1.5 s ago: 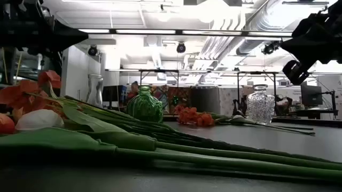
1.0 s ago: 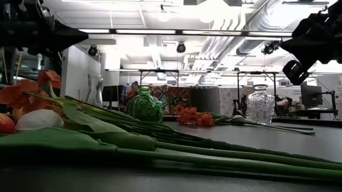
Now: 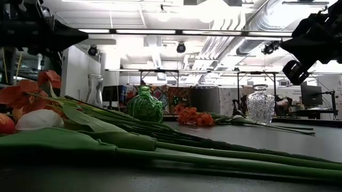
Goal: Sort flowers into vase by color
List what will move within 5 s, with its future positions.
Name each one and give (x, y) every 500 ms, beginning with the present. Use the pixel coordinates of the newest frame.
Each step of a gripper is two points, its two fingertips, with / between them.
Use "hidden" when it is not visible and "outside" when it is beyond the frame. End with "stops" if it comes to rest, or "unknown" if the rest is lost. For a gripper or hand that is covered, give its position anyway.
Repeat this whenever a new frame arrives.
white tulip: (262, 124) (262, 124) (262, 124) (262, 124) (262, 124) (262, 124) (270, 125) (270, 125) (263, 99) (257, 73) (250, 47)
right gripper: (280, 45)/(282, 43) (280, 45)/(282, 43) (280, 45)/(282, 43) (261, 43)/(263, 41) (260, 62)/(257, 58) (261, 115)/(245, 113) (260, 123)/(246, 123) (263, 115)/(250, 116) (255, 93)/(245, 92) (247, 70)/(241, 69) (239, 47)/(236, 45)

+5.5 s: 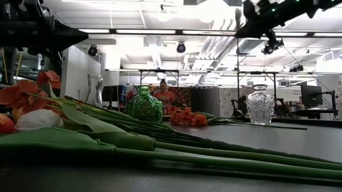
white tulip: (238, 36) (254, 37) (257, 52) (257, 67) (255, 70) stops
right gripper: (236, 37)/(235, 35) (253, 36)/(251, 34) (257, 50)/(254, 48) (258, 62)/(255, 59) (262, 52)/(257, 47) (268, 39)/(264, 25) (267, 16)/(259, 6) outside (191, 111)/(183, 106) (171, 114)/(161, 107) (159, 140)/(158, 132)

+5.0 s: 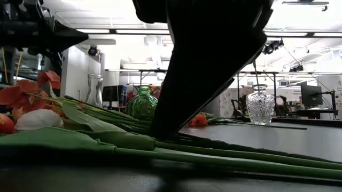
white tulip: (147, 142) (148, 142) (132, 80) (161, 12) (230, 34) (253, 32) (256, 47) (253, 59) (252, 64) (251, 68) (251, 70)
orange tulip: (126, 153) (125, 154) (112, 152) (113, 153) (118, 154) stops
right gripper: (159, 140)/(158, 132) (165, 153)/(164, 147) (167, 94)/(164, 88) (192, 21)/(189, 16) (233, 39)/(231, 34) (251, 30)/(249, 27) (256, 39)/(254, 35) (251, 46)/(249, 41) (247, 45)/(245, 39) (244, 42)/(241, 35) (237, 35)/(238, 20)

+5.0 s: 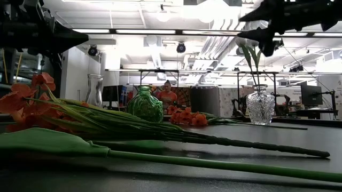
white tulip: hidden hidden hidden hidden hidden hidden (90, 81) (143, 10) (202, 19) (224, 30) (242, 41)
left gripper: (88, 39)/(87, 36) (87, 27)/(84, 29) (52, 47)/(52, 53) (43, 92)/(53, 91) (61, 114)/(72, 111) (66, 114)/(73, 112) (75, 83)/(77, 81) (141, 10)/(140, 8) (200, 7)/(199, 4) (223, 22)/(221, 18) (243, 37)/(240, 32)
right gripper: (237, 35)/(238, 20) (222, 13)/(230, 0) (203, 4)/(214, 0) (210, 18)/(220, 0) (213, 20)/(222, 0) (214, 18)/(223, 0) (215, 13)/(224, 0) outside outside outside outside

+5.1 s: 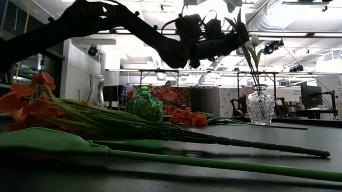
white tulip: (243, 43) (246, 54) (246, 59) (247, 62) stops
orange flower bunch: (199, 117) (199, 117) (199, 117) (199, 117) (199, 117) (199, 117) (199, 117) (199, 117) (199, 117) (198, 115) (201, 101)
left gripper: (244, 41)/(242, 36) (247, 49)/(245, 45) (250, 57)/(254, 49) (211, 60)/(215, 52) (185, 28)/(185, 18) (162, 3)/(159, 0) (148, 0)/(144, 0) (144, 5)/(140, 0) (141, 2)/(136, 0) (132, 0)/(128, 0) (124, 0)/(121, 0)
right gripper: outside outside outside outside (244, 73)/(238, 61) (230, 90)/(224, 81) (226, 97)/(216, 88) (210, 105)/(202, 94) (210, 117)/(205, 108) (209, 118)/(209, 110) (209, 98)/(207, 95)

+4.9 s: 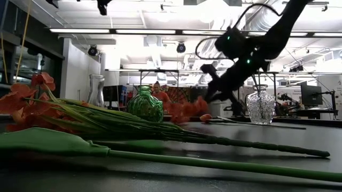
orange flower bunch: (195, 106) (223, 80) (250, 54) (278, 28) (272, 10) (271, 9) (270, 9) (267, 2) (265, 7) (235, 29) (214, 37)
left gripper: (124, 0)/(121, 0) outside outside outside (207, 8)/(207, 2) (212, 16)/(214, 6) (215, 19)/(216, 11) (212, 15)/(214, 9) (206, 20)/(209, 15) (171, 34)/(175, 30) (147, 41)/(151, 36)
right gripper: (207, 102)/(205, 100) (217, 79)/(215, 74) (227, 55)/(225, 49) (238, 31)/(235, 24) (238, 8)/(235, 2) (238, 7)/(235, 2) (238, 6)/(235, 1) (240, 4)/(235, 0) (247, 3)/(239, 0) outside outside

